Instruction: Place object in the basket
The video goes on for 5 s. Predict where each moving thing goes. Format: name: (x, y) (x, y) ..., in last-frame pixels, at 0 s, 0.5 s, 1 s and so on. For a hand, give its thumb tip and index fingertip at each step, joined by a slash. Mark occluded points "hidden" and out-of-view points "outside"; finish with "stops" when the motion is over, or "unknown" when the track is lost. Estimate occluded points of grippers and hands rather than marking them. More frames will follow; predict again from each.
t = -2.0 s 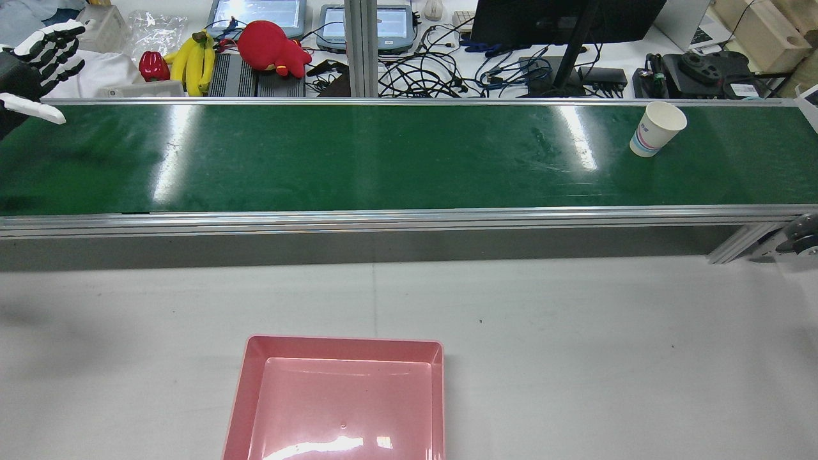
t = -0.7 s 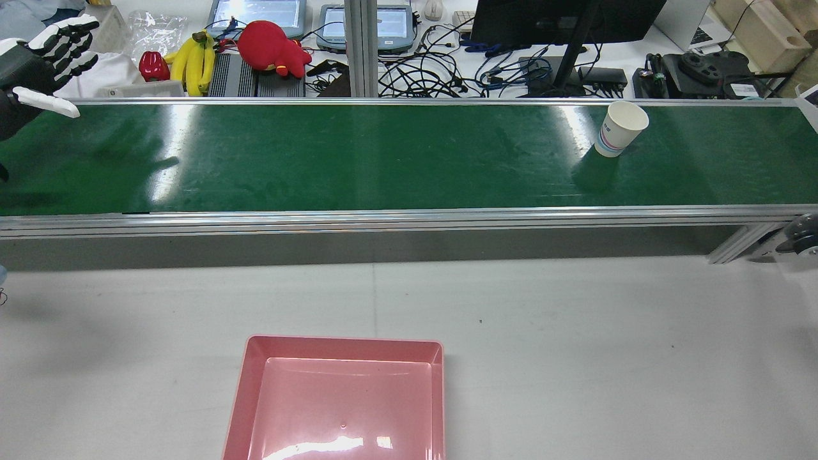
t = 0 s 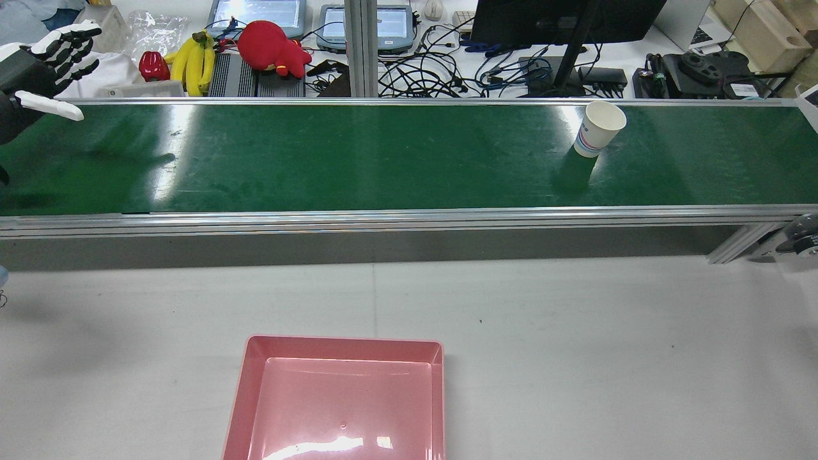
white paper cup: (599, 129) (585, 129) (570, 129) (555, 129) (541, 129) (526, 129) (512, 129) (497, 128) (480, 128) (466, 128) (450, 128)
five-fingered robot hand: (82, 116)/(100, 31) (83, 118)/(101, 32) (85, 120)/(105, 36) (88, 123)/(111, 41) (89, 124)/(111, 44) (87, 126)/(107, 46) stops

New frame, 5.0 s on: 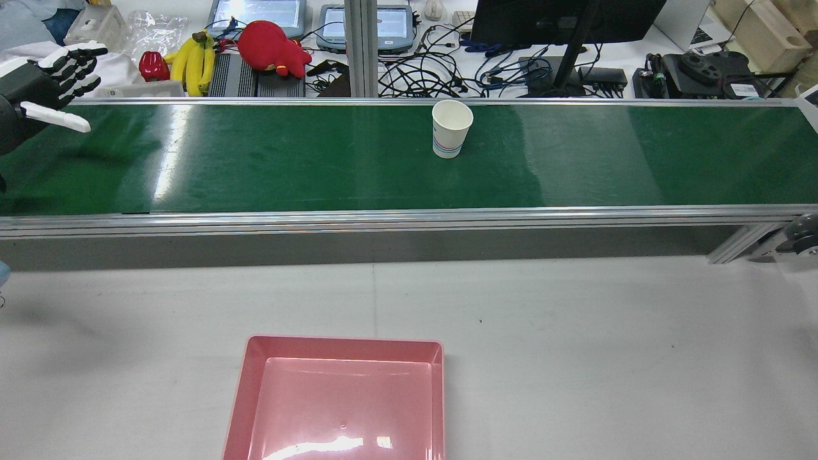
white paper cup: (451, 128) (436, 128) (419, 128) (404, 128) (389, 128) (373, 128) (355, 128) (339, 128) (323, 128) (307, 128) (290, 128)
five-fingered robot hand: (88, 128)/(106, 50) (89, 129)/(106, 52) (86, 127)/(99, 50) (83, 128)/(94, 50) (84, 127)/(96, 48) (86, 127)/(97, 46) (84, 129)/(96, 44) (89, 131)/(102, 43) (96, 133)/(109, 42) stops

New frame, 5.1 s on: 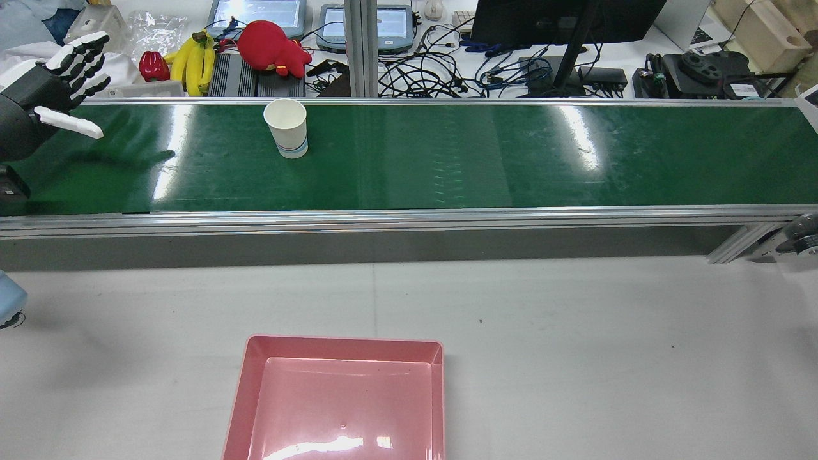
white paper cup: (286, 128) (270, 128) (254, 128) (236, 128) (219, 128) (203, 128) (186, 128) (169, 128) (151, 128) (134, 128) (116, 128)
five-fingered robot hand: (101, 134)/(109, 37) (106, 134)/(112, 40) (110, 139)/(114, 45) (109, 144)/(115, 49) (109, 146)/(116, 51) (111, 148)/(119, 54) (112, 150)/(121, 57) (116, 151)/(124, 59) (119, 151)/(127, 61) (121, 153)/(129, 66) (121, 153)/(130, 77)

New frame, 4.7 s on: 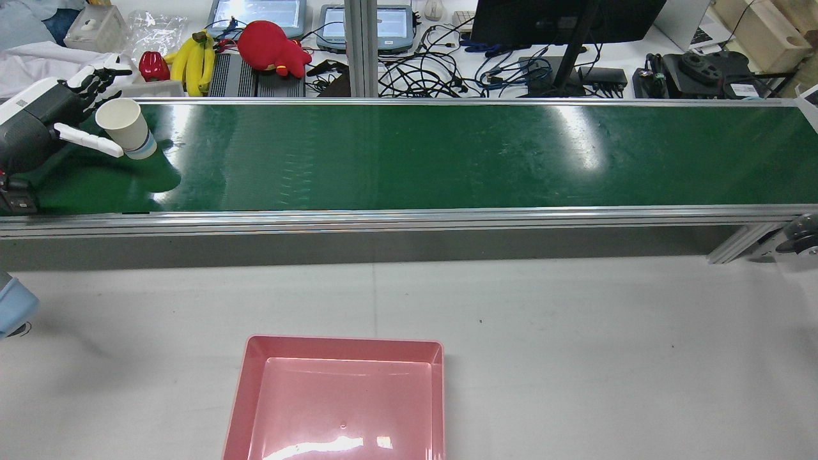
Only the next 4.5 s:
white paper cup: (125, 128) (109, 128) (104, 128) (105, 123) (116, 118) (158, 160) (233, 261) (302, 352) (322, 377) (313, 376)
five-fingered robot hand: (121, 153)/(130, 72) (121, 152)/(129, 81) (120, 151)/(115, 103) (126, 143)/(115, 97) (144, 139)/(127, 93) (189, 195)/(176, 139) (261, 312)/(257, 244) (319, 416)/(331, 332) (322, 457)/(364, 319) (326, 459)/(380, 268)

